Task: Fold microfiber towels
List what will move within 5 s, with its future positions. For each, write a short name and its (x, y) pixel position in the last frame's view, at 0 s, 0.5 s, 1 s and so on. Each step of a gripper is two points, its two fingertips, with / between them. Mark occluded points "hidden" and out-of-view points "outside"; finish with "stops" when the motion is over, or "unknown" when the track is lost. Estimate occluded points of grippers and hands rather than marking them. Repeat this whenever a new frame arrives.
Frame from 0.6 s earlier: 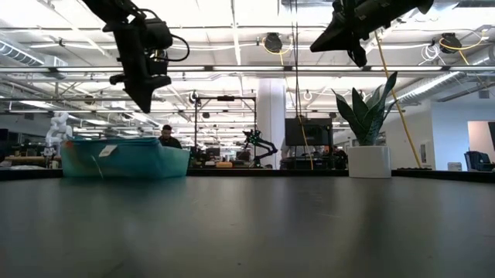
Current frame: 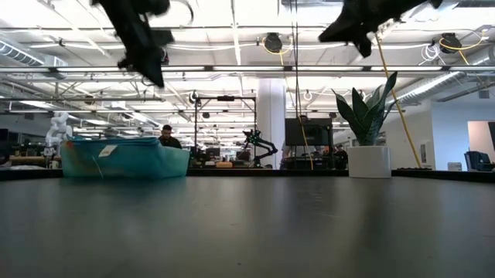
robot's left gripper: (164, 92)/(164, 92) (134, 47)/(134, 47) (103, 30)/(103, 30) (101, 37)/(101, 37) (106, 58)/(106, 58) (105, 76)/(105, 76) (108, 93)/(108, 93) (106, 99)/(106, 99) stops
robot's right gripper: (318, 40)/(318, 40) (361, 12)/(361, 12) (361, 4)/(361, 4) outside (344, 10)/(344, 10) (352, 45)/(352, 45) (360, 45)/(360, 45) (373, 69)/(373, 69) (373, 75)/(373, 75) (372, 83)/(372, 83) (372, 83)/(372, 83)

